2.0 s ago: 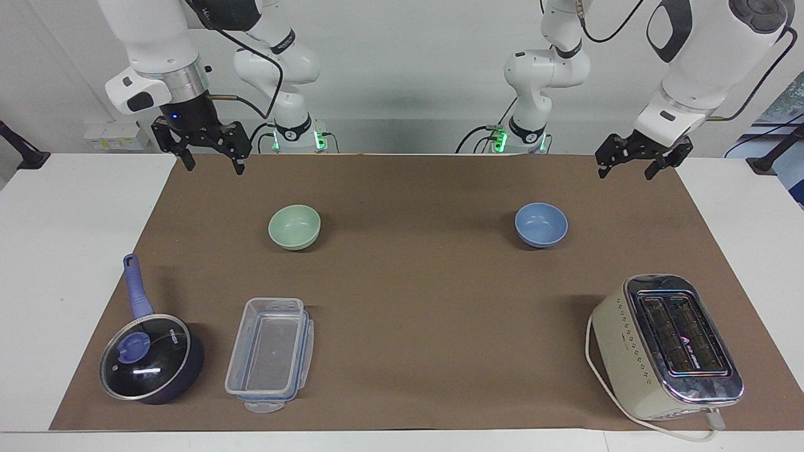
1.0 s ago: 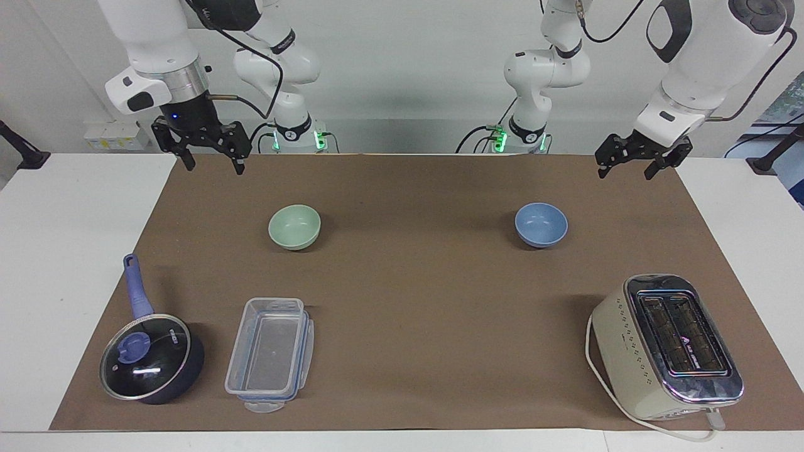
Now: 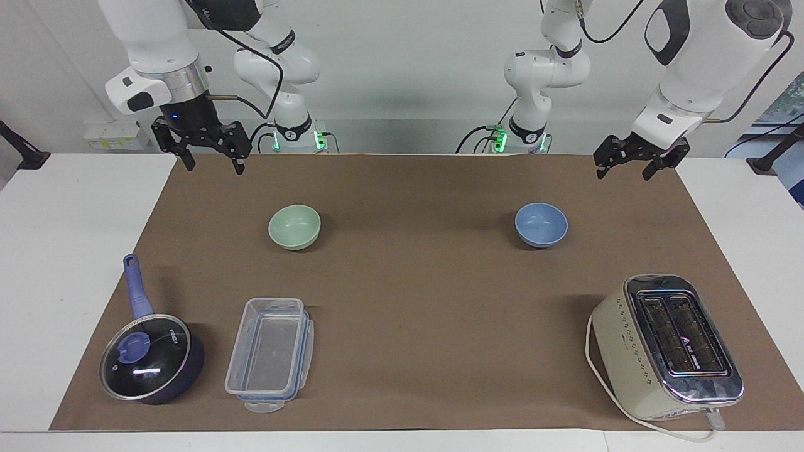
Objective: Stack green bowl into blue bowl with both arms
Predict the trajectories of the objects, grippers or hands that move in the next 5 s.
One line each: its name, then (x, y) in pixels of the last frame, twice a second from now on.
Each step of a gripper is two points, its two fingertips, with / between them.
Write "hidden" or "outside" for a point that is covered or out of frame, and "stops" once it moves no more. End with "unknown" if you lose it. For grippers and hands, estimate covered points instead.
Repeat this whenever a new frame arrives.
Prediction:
blue bowl: (541, 225) (541, 225) (541, 225) (541, 225) (541, 225) (541, 225) (539, 223) (536, 219) (490, 210) (471, 210) (427, 212)
robot's left gripper: (605, 174)/(648, 174) (602, 174)/(644, 174) (592, 190)/(632, 189) (574, 209)/(610, 209) (560, 219)/(593, 220) (549, 226)/(575, 226) (559, 228)/(560, 228) (556, 220)/(558, 220) (501, 214)/(503, 214) (455, 216)/(456, 216) (442, 219)/(458, 218)
robot's right gripper: (193, 167)/(239, 171) (193, 167)/(239, 171) (193, 167)/(239, 171) (193, 167)/(239, 171) (194, 168)/(240, 172) (195, 172)/(241, 175) (200, 181)/(245, 185) (202, 188)/(247, 191) stops

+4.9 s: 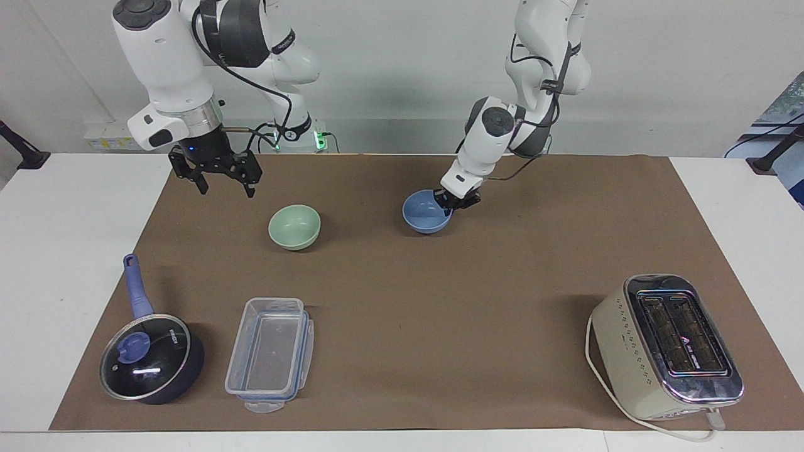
green bowl: (294, 227) (294, 227) (294, 227) (294, 227) (294, 227) (294, 227) (295, 226) (301, 223) (306, 211) (343, 206) (415, 199)
robot's left gripper: (440, 218)/(452, 217) (483, 233)/(513, 228) (557, 225)/(591, 223) (595, 200)/(635, 197) (604, 184)/(646, 180) stops
robot's right gripper: (206, 190)/(250, 194) (206, 190)/(250, 194) (217, 205)/(258, 208) (240, 227)/(276, 230) (254, 236)/(287, 238) (259, 235)/(288, 236) (273, 229)/(276, 229) (277, 222)/(278, 222) (279, 211)/(281, 211) (323, 204)/(325, 204) (389, 200)/(391, 199)

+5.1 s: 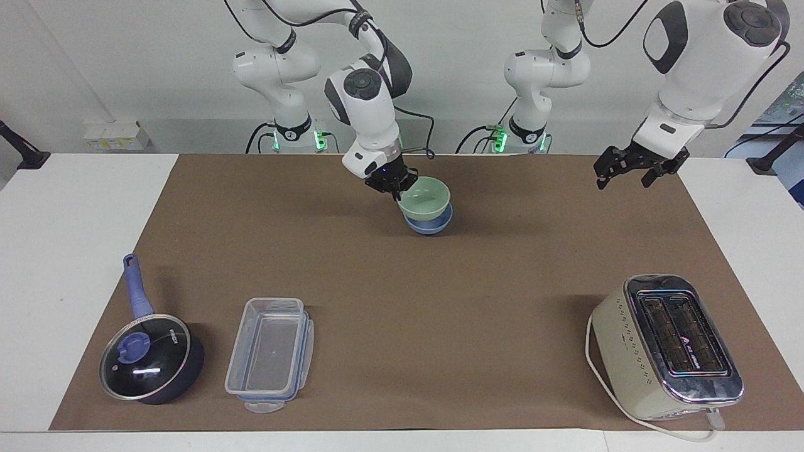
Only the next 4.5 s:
robot's right gripper: (394, 199)/(396, 199) (395, 201)/(397, 201) (403, 208)/(406, 208) (400, 210)/(421, 208) (354, 198)/(389, 196) (261, 165)/(303, 169) (254, 153)/(297, 158) (252, 154)/(295, 159) (218, 151)/(262, 156) (202, 137)/(246, 144)

